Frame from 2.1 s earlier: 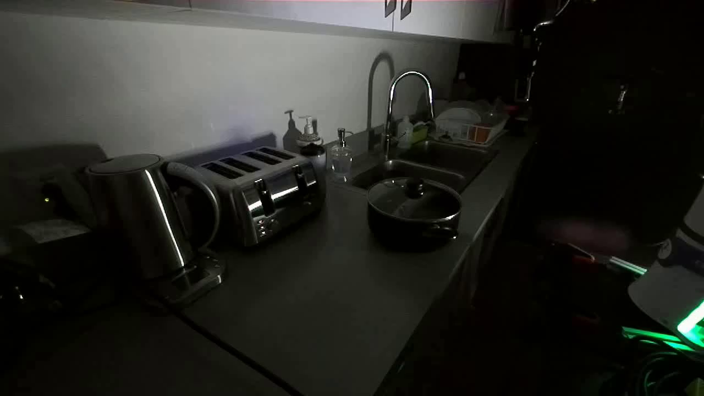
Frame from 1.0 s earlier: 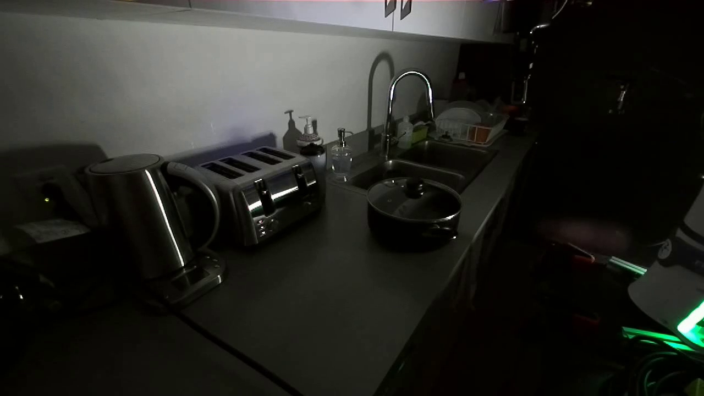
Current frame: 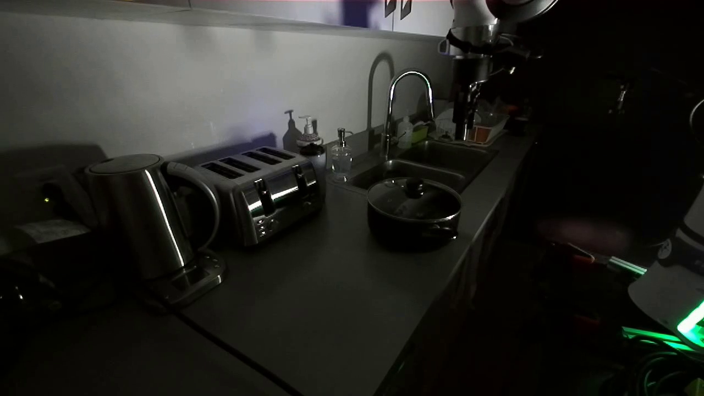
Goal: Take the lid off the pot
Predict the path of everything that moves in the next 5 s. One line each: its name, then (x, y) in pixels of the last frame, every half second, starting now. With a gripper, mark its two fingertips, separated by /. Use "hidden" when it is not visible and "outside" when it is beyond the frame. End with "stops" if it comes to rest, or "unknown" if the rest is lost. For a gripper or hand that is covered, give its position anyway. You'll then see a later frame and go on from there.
glass pot lid: (415, 198) (415, 198) (415, 198) (415, 198) (415, 198) (415, 198) (415, 198) (414, 193) (425, 183) (442, 171) (456, 163)
robot gripper: (459, 145)/(468, 137) (440, 159)/(449, 152) (428, 172)/(436, 163) (420, 184)/(427, 174) (411, 196)/(418, 185) (413, 195)/(417, 187) (414, 195)/(417, 189) (413, 189)/(416, 184) (424, 178)/(428, 175) (441, 163)/(447, 164) (455, 154)/(463, 156)

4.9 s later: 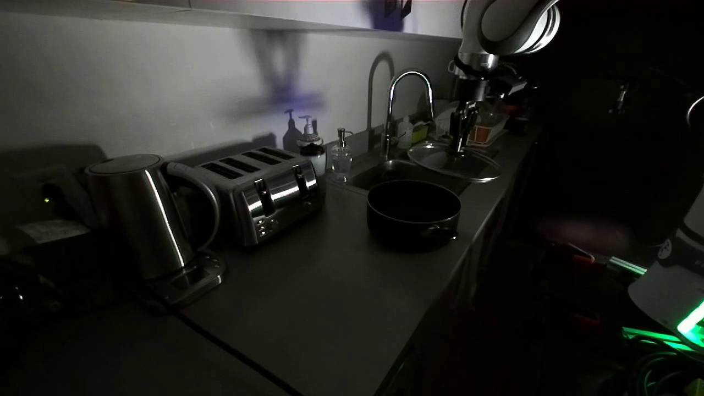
glass pot lid: (454, 162) (461, 166) (467, 170) (469, 176) (463, 188) (461, 194) (461, 197) (462, 201) stops
robot gripper: (453, 153)/(461, 155) (459, 158)/(468, 160) (464, 162)/(474, 165) (466, 168)/(477, 170) (458, 181)/(469, 183) (457, 188)/(468, 190) (458, 190)/(469, 192) (458, 194)/(469, 196) stops

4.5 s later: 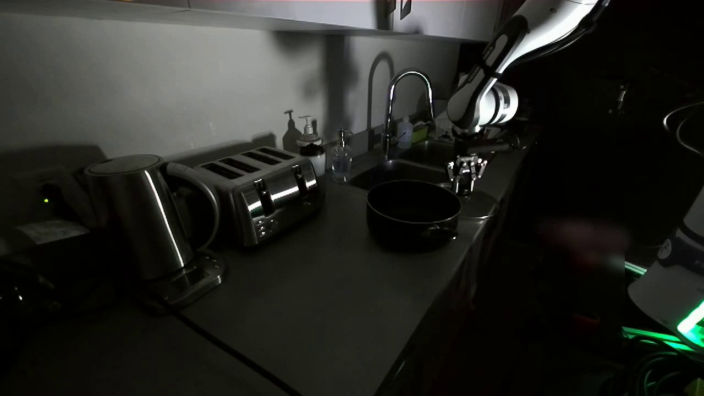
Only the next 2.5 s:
robot gripper: (458, 194)/(469, 196) (454, 194)/(473, 197) (450, 194)/(478, 197) (449, 188)/(481, 192) (453, 172)/(482, 174) (455, 164)/(483, 164)

